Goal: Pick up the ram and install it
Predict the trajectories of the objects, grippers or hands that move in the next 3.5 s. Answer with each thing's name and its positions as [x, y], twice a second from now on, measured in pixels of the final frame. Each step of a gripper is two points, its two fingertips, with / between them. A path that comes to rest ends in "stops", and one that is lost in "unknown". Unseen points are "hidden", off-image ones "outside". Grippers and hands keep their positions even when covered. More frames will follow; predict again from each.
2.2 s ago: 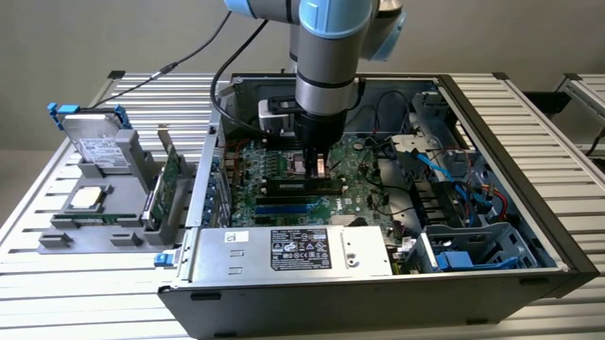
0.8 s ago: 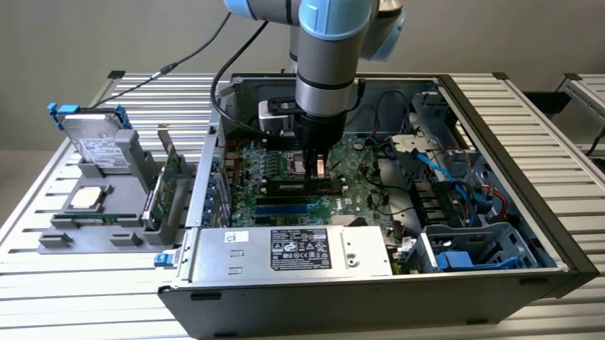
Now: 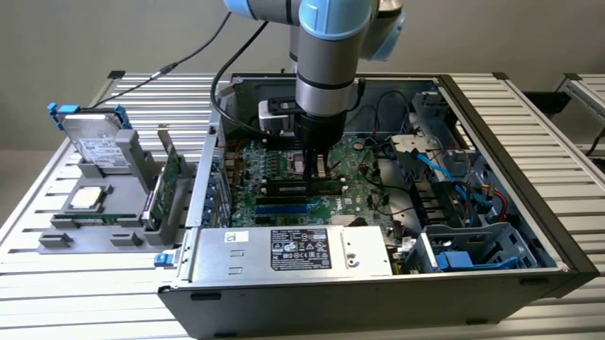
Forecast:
gripper: [309, 180]/[311, 192] [309, 171]/[311, 187] [309, 164]/[312, 180] [309, 164]/[312, 180] [309, 164]/[312, 180] [309, 164]/[312, 180] [309, 168]/[311, 176] [310, 172]/[310, 172]

